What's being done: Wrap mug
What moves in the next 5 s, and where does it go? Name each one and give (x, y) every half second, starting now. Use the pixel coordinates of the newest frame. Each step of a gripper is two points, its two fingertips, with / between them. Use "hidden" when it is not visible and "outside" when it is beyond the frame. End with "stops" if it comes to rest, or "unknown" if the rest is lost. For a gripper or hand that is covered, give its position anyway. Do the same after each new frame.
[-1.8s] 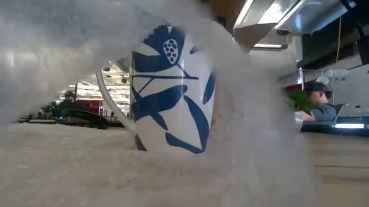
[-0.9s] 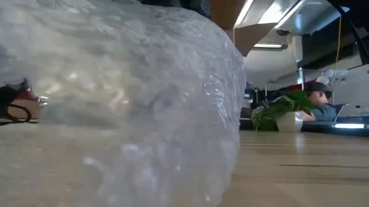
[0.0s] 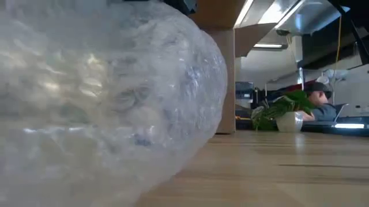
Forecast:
right gripper: (89, 28)/(95, 17) (118, 25)/(112, 12) outside outside outside outside outside (122, 21)/(128, 14) (125, 31)/(133, 29) (124, 28)/(132, 26) (122, 28)/(131, 26)

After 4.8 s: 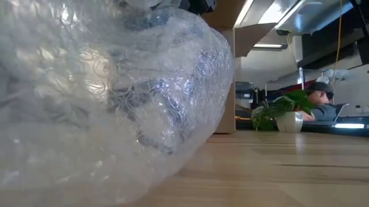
blue and white patterned mug: (156, 90) (154, 90) (153, 90) (149, 89) (144, 89) (141, 88) (137, 87) (133, 86) stops
clear bubble wrap sheet: (104, 97) (103, 97) (102, 97) (100, 96) (97, 95) (96, 94) (96, 93) stops
right gripper: (123, 28)/(131, 26) (121, 28)/(129, 27) (119, 29)/(127, 27) (114, 28)/(122, 26) (108, 26)/(116, 24) (107, 25)/(115, 24) outside outside outside outside outside

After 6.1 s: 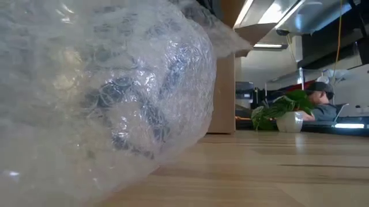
blue and white patterned mug: (133, 86) (132, 86) (129, 86) (117, 84) (118, 84) (120, 85) (122, 85) (118, 84) stops
clear bubble wrap sheet: (98, 90) (96, 90) (94, 89) (88, 87) stops
left gripper: outside outside outside outside (76, 19)/(83, 17) (84, 26)/(92, 24) (89, 30)/(98, 28) (85, 29)/(94, 27) (82, 28)/(90, 26) stops
right gripper: (159, 17)/(168, 13) (129, 19)/(139, 16) (104, 19)/(113, 18) (93, 18)/(103, 17) (93, 18)/(103, 17) outside outside outside (126, 18)/(139, 14) (128, 20)/(140, 16) (130, 22)/(141, 19)

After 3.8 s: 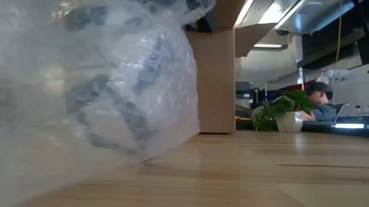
blue and white patterned mug: (114, 84) (115, 85) (116, 85) (117, 85) (116, 85) (116, 84) (118, 84) (126, 85) (132, 84) (129, 84) (122, 85)
right gripper: (126, 17)/(138, 13) (127, 19)/(140, 15) (129, 21)/(141, 18) (130, 24)/(141, 20) (127, 26)/(139, 23) (124, 29)/(136, 26) (129, 16)/(141, 12) (136, 12)/(153, 9) (114, 26)/(137, 27) (94, 36)/(117, 41) (87, 40)/(108, 45)

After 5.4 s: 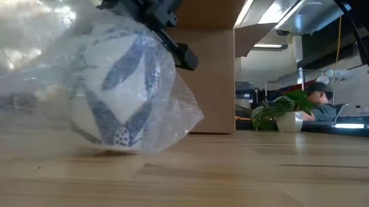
blue and white patterned mug: (115, 85) (114, 85) (104, 86) (102, 86) (97, 87) (95, 89) (95, 89) (95, 89) (93, 88) (91, 88) (88, 88)
clear bubble wrap sheet: (88, 79) (88, 79) (84, 79) (82, 79) (78, 78) (76, 78) (76, 78) (76, 78) (75, 78) (74, 78) (72, 79)
left gripper: outside outside outside (28, 61)/(35, 52) (51, 24)/(58, 17) (51, 33)/(58, 27) (53, 27)/(60, 21) (55, 18)/(63, 13) outside outside outside
right gripper: (82, 41)/(100, 46) (82, 41)/(100, 46) (73, 43)/(91, 48) (73, 43)/(91, 47) (72, 41)/(90, 46) (90, 24)/(106, 28) (91, 20)/(113, 26) (88, 26)/(112, 33) (91, 24)/(107, 28) outside outside

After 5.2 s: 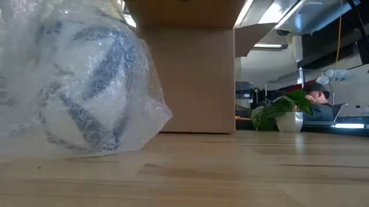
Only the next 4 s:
blue and white patterned mug: (86, 87) (86, 87) (87, 87) (89, 86) (78, 55) (63, 14) hidden hidden hidden
clear bubble wrap sheet: (72, 79) (72, 79) (72, 79) (73, 79) (69, 52) (62, 17) hidden hidden hidden
left gripper: outside outside outside outside outside outside outside (31, 32)/(35, 28) (50, 33)/(54, 28)
right gripper: outside (96, 13)/(121, 14) (91, 23)/(120, 28) (84, 39)/(119, 51) (77, 31)/(112, 44) (72, 12)/(104, 23) outside outside outside

